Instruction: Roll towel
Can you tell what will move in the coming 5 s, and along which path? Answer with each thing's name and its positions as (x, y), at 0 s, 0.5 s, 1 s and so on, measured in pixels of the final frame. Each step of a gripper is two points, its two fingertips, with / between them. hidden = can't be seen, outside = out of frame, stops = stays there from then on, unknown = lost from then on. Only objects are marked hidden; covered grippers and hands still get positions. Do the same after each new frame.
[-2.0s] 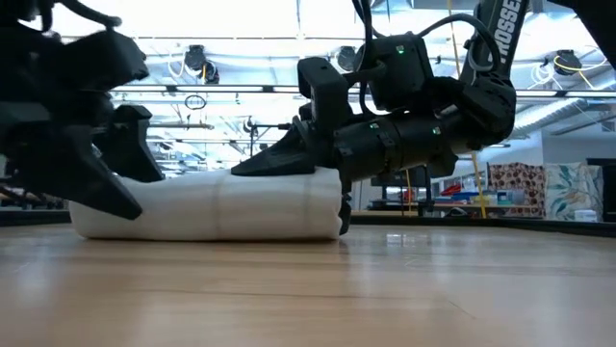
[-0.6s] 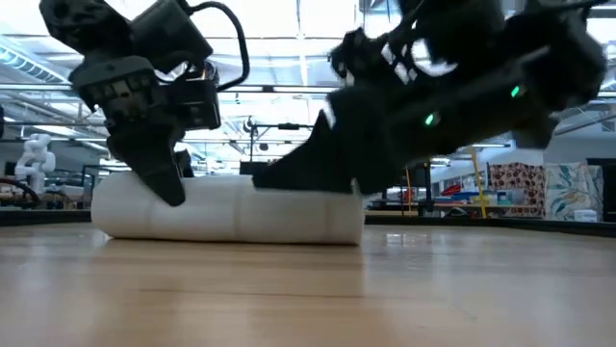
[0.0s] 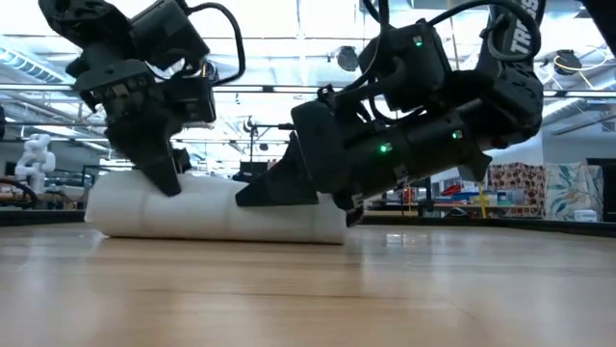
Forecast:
robot's left gripper: (182, 207)/(174, 196) (198, 137)/(182, 118) (173, 174)/(149, 186) (158, 199)/(154, 200) (157, 212)/(154, 210) (156, 219)/(154, 216) (154, 221)/(151, 217) (158, 218)/(156, 215) (146, 206)/(132, 192) (168, 141)/(144, 128) (155, 199)/(129, 216)
robot's right gripper: (250, 234)/(272, 242) (253, 230)/(264, 238) (252, 233)/(261, 241) (250, 227)/(256, 237) (290, 148)/(289, 167) (276, 138)/(280, 143) (261, 185)/(266, 179) (265, 207)/(268, 201) (272, 226)/(276, 230) stops

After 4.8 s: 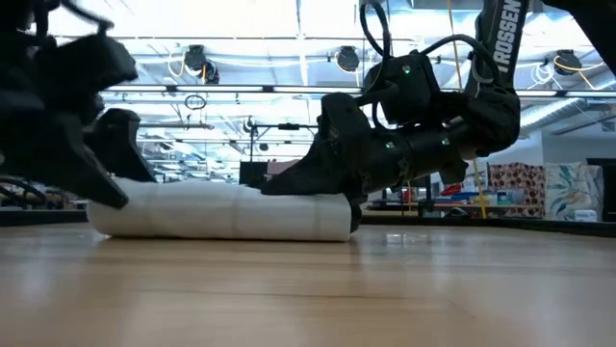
white checked towel: (219, 210) (223, 212) (218, 208) (225, 208) (229, 206) (225, 203) (221, 206) (226, 206) (229, 206) (232, 206) (235, 206)
robot's left gripper: (154, 187)/(120, 201) (153, 212)/(138, 220) (139, 210)/(125, 207) (150, 205)/(139, 194) (169, 182)/(154, 164) (192, 116)/(161, 99) (178, 189)/(154, 200) (172, 209)/(163, 211) (173, 214)/(163, 209) (175, 213)/(166, 206) (183, 178)/(171, 165)
robot's right gripper: (274, 223)/(278, 233) (269, 190)/(272, 203) (305, 181)/(300, 168) (277, 211)/(292, 209) (278, 220)/(292, 228) (279, 221)/(287, 230) (275, 223)/(283, 235) (281, 194)/(287, 206) (297, 156)/(294, 153) (282, 215)/(294, 201) (274, 214)/(296, 220)

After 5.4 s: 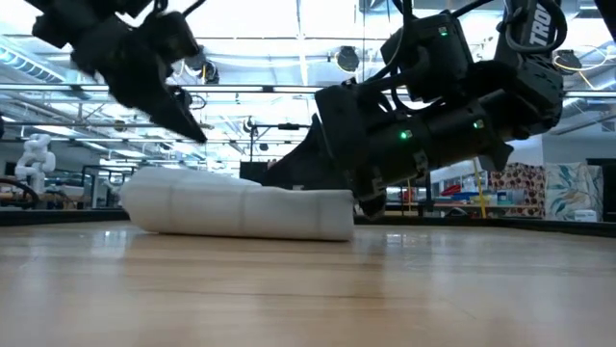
robot's left gripper: (205, 138)/(192, 127) (219, 196)/(208, 199) (221, 199)/(212, 196) (222, 198)/(213, 194) (223, 195)/(214, 190) (237, 120)/(225, 110) (205, 179)/(204, 179) (202, 208)/(201, 208) (215, 132)/(215, 131) (207, 71)/(206, 69) (188, 109)/(187, 108)
robot's right gripper: (271, 209)/(295, 224) (269, 203)/(292, 225) (269, 153)/(289, 181) (284, 160)/(297, 169) (277, 201)/(278, 201) (278, 218)/(278, 218) (277, 219)/(277, 219) (277, 213)/(277, 213) (291, 130)/(291, 130) (386, 88)/(386, 88) (447, 124)/(447, 124)

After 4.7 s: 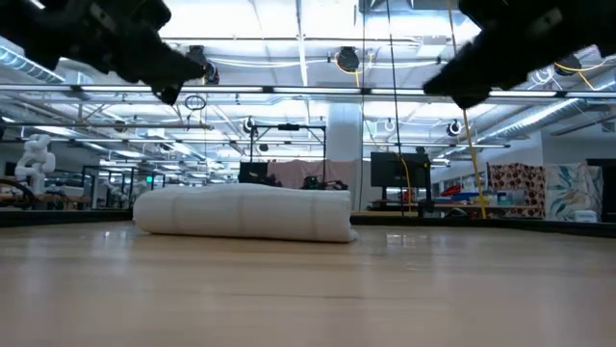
robot's left gripper: (203, 68)/(202, 67) (176, 112)/(175, 111) (163, 116)/(162, 116) (153, 107)/(152, 107) (148, 102)/(148, 102) (148, 88)/(148, 88) (151, 91)/(151, 91) (151, 91)/(151, 91) (151, 91)/(151, 91) (153, 78)/(153, 78) (157, 88)/(157, 88)
robot's right gripper: (420, 88)/(420, 88) (473, 135)/(473, 135) (488, 147)/(488, 147) (497, 115)/(497, 115) (508, 78)/(508, 78) (493, 85)/(493, 85) (497, 79)/(497, 79) (501, 76)/(501, 76) stops

